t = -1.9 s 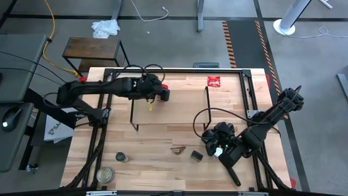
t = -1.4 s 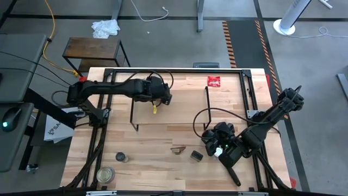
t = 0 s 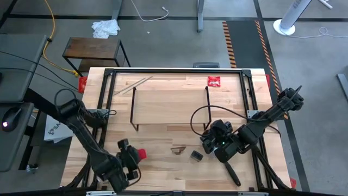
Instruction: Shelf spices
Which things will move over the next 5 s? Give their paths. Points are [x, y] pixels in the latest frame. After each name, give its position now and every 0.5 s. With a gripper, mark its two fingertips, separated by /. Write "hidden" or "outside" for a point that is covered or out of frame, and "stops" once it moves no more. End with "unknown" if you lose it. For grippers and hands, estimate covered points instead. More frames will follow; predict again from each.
wooden shelf with black frame: [171, 107] [171, 107] [171, 107] [171, 107] [171, 106] [171, 103] stops
robot's left gripper: [139, 150]/[141, 158] [141, 152]/[144, 161] [141, 149]/[144, 159] [134, 128]/[134, 129] [138, 125]/[138, 125] [139, 118]/[139, 118] [136, 131]/[136, 131] [147, 154]/[147, 154] [153, 156]/[153, 156] [143, 156]/[143, 156] [131, 156]/[131, 156]
robot's right gripper: [200, 138]/[209, 130] [200, 138]/[209, 130] [200, 140]/[209, 131] [212, 130]/[212, 130] [205, 125]/[205, 125] [201, 119]/[201, 119] [202, 132]/[202, 132] [200, 138]/[200, 138] stops

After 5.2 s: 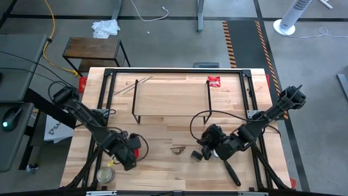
brown spice packet: [178, 150] [178, 150] [178, 150] [178, 150] [184, 154] [190, 159] stops
robot's left gripper: [133, 153]/[133, 153] [150, 142]/[150, 142] [159, 147]/[159, 147] [168, 149]/[168, 149] [183, 151]/[183, 151] [192, 154]/[192, 154] [173, 142]/[173, 142] [141, 146]/[141, 146] [132, 136]/[132, 137] [140, 130]/[142, 137] [151, 138]/[157, 145]
robot's right gripper: [197, 142]/[197, 142] [181, 141]/[181, 141] [199, 138]/[199, 138] [208, 143]/[208, 143] [208, 143]/[208, 143] [208, 143]/[208, 143] [215, 148]/[215, 148] [212, 144]/[212, 144] [206, 137]/[207, 136] [206, 145]/[209, 139] [217, 150]/[220, 140]

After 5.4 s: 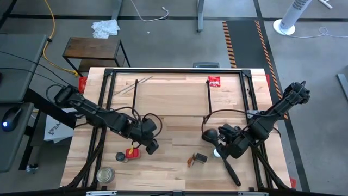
brown spice packet: [191, 160] [191, 160] [191, 160] [191, 160] [191, 160] hidden hidden hidden hidden hidden [140, 94]
robot's left gripper: [151, 137]/[157, 145] [152, 138]/[158, 146] [171, 138]/[177, 143] [179, 146]/[186, 151] [188, 151]/[196, 156] [185, 153]/[193, 158] [184, 149]/[184, 149] [146, 99]/[146, 99] [142, 98]/[142, 98] [139, 92]/[141, 93] [136, 88]/[144, 91]
robot's right gripper: [216, 148]/[222, 141] [214, 146]/[221, 140] [213, 147]/[220, 142] [216, 150]/[223, 144] [218, 148]/[225, 142] [219, 148]/[226, 142] [219, 147]/[226, 141] [217, 144]/[224, 138] stops

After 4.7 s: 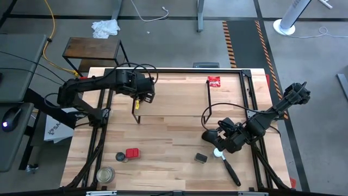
white-capped spice jar: [217, 152] [217, 152] [217, 152] [217, 152] hidden hidden hidden hidden hidden [202, 99] [202, 99]
robot's left gripper: [138, 91]/[142, 93] [134, 81]/[143, 84] [135, 99]/[142, 104] [144, 123]/[150, 129] [146, 125]/[153, 130] [146, 125]/[153, 131] [139, 109]/[144, 115] [139, 107]/[144, 113] [141, 111]/[146, 118] stops
robot's right gripper: [215, 141]/[223, 135] [217, 144]/[224, 137] [213, 157]/[216, 148] [218, 147]/[226, 140] [214, 154]/[223, 148] [212, 157]/[220, 151] [211, 146]/[216, 141] [201, 101]/[206, 97] [200, 99]/[206, 95] [195, 96]/[203, 89] [203, 99]/[204, 97]

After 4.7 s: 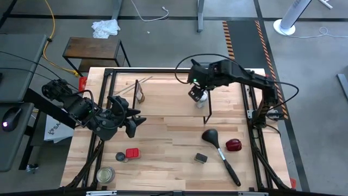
wooden shelf with black frame: [172, 100] [172, 100] [172, 100] [169, 100] [163, 100] [159, 100] stops
brown spice packet: [140, 94] [140, 94] [140, 94] [136, 94] [131, 93] [127, 93] stops
white-capped spice jar: [202, 99] [202, 99] [202, 99] [194, 99] [180, 99] [169, 100] [169, 100] hidden hidden [156, 99] [155, 98]
robot's left gripper: [141, 112]/[146, 118] [140, 108]/[146, 115] [144, 100]/[150, 104] [144, 100]/[150, 105] [143, 102]/[149, 107] [142, 101]/[148, 107] [174, 106]/[177, 108] [187, 104]/[187, 104] [183, 100]/[183, 100] [170, 98]/[170, 98] [167, 98]/[167, 98]
robot's right gripper: [195, 91]/[203, 83] [213, 104]/[213, 104] [216, 98]/[216, 98] [200, 101]/[200, 101] [182, 102]/[182, 102] [183, 101]/[183, 101] [204, 91]/[204, 91] [216, 91]/[216, 91] stops

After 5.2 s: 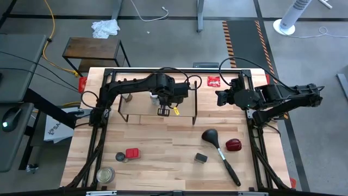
white-capped spice jar: [155, 98] [141, 95] stops
robot's left gripper: [167, 101]/[167, 101] [151, 98]/[151, 98] [152, 98]/[152, 98] [149, 96]/[149, 96] [155, 119]/[155, 119] [127, 146]/[127, 146] [115, 144]/[115, 144] [116, 144]/[116, 144] [118, 142]/[118, 144] [120, 141]/[120, 151] [121, 140]/[121, 151]
robot's right gripper: [215, 92]/[215, 92] [216, 92]/[216, 92] [216, 92]/[216, 92] [216, 92]/[216, 92] [216, 93]/[216, 93] [217, 95]/[217, 95] [217, 95]/[217, 95] [216, 97]/[216, 97] [214, 103]/[214, 103] [204, 153]/[206, 145] [202, 160]/[205, 151]

